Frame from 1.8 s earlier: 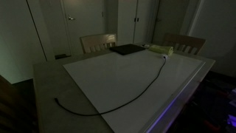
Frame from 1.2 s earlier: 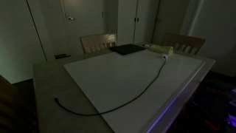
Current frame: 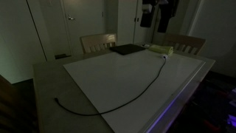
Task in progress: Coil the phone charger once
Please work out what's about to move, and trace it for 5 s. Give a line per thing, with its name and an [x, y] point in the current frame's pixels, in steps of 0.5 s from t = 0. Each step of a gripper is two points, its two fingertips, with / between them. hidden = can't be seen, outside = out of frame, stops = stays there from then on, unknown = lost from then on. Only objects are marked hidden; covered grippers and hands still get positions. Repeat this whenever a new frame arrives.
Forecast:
gripper: [160, 30]/[146, 25] [154, 32]/[139, 27] [122, 44]/[106, 44] [96, 56]/[73, 57] [92, 61]/[67, 63] [85, 64]/[57, 74] [80, 80]/[51, 94] [74, 84]/[46, 97] [72, 86]/[44, 100] [74, 92]/[47, 107] [71, 91]/[45, 104]

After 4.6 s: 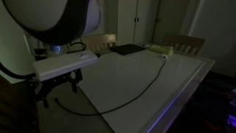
black charger cable with white plug: [124, 99] [124, 99] [124, 99] [124, 99] [124, 99] [124, 99] [124, 98] [122, 93] [122, 89] [123, 87] [125, 81]
gripper: [74, 92]/[48, 106] [70, 91]/[44, 104] [71, 92]/[47, 104] [71, 94]/[48, 106] [71, 93]/[48, 104] [66, 94]/[55, 99] [61, 96]/[59, 97] [60, 85]/[57, 86] [67, 70]/[65, 71] [67, 72]/[65, 72] [77, 62]/[75, 63]

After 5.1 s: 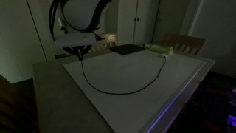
black charger cable with white plug: [125, 79] [129, 76] [130, 75] [134, 73] [134, 73] [137, 72] [139, 72] [139, 73] [139, 74] [141, 74] [142, 73]
gripper: [82, 59]/[80, 60] [96, 53]/[94, 53] [101, 53]/[99, 53] [115, 53]/[114, 52] [117, 53]/[116, 52] [126, 56]/[125, 56] [135, 56]/[135, 56] [135, 59]/[134, 58] [143, 64]/[142, 64] [145, 65]/[145, 65] [150, 60]/[151, 60]

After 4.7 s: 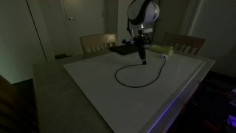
gripper: [145, 65]/[145, 64] [151, 60]/[152, 60] [149, 64]/[151, 63] [153, 59]/[151, 55] [152, 59]/[149, 55] [159, 55]/[151, 53] [159, 56]/[151, 54] [162, 56]/[151, 56] [163, 57]/[151, 57] [164, 57]/[152, 58] [171, 56]/[159, 58]

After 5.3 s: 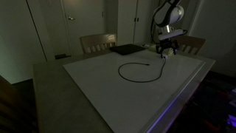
gripper: [174, 55]/[163, 58] [175, 55]/[164, 58] [179, 55]/[171, 58] [179, 57]/[169, 58] [172, 55]/[162, 56] [170, 56]/[160, 57] [169, 57]/[160, 58] [167, 58]/[162, 59] [164, 58]/[160, 60] [163, 58]/[160, 60] [151, 60]/[149, 61]

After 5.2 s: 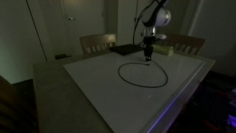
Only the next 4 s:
black charger cable with white plug: [143, 73] [142, 72] [142, 72] [141, 72] [139, 72] [137, 72] [136, 73] stops
gripper: [150, 60]/[148, 61] [147, 60]/[147, 62] [145, 60]/[147, 62] [143, 60]/[145, 62] [133, 62]/[137, 64] [126, 62]/[131, 63] [125, 64]/[130, 65] [122, 67]/[129, 67] [121, 67]/[131, 67]

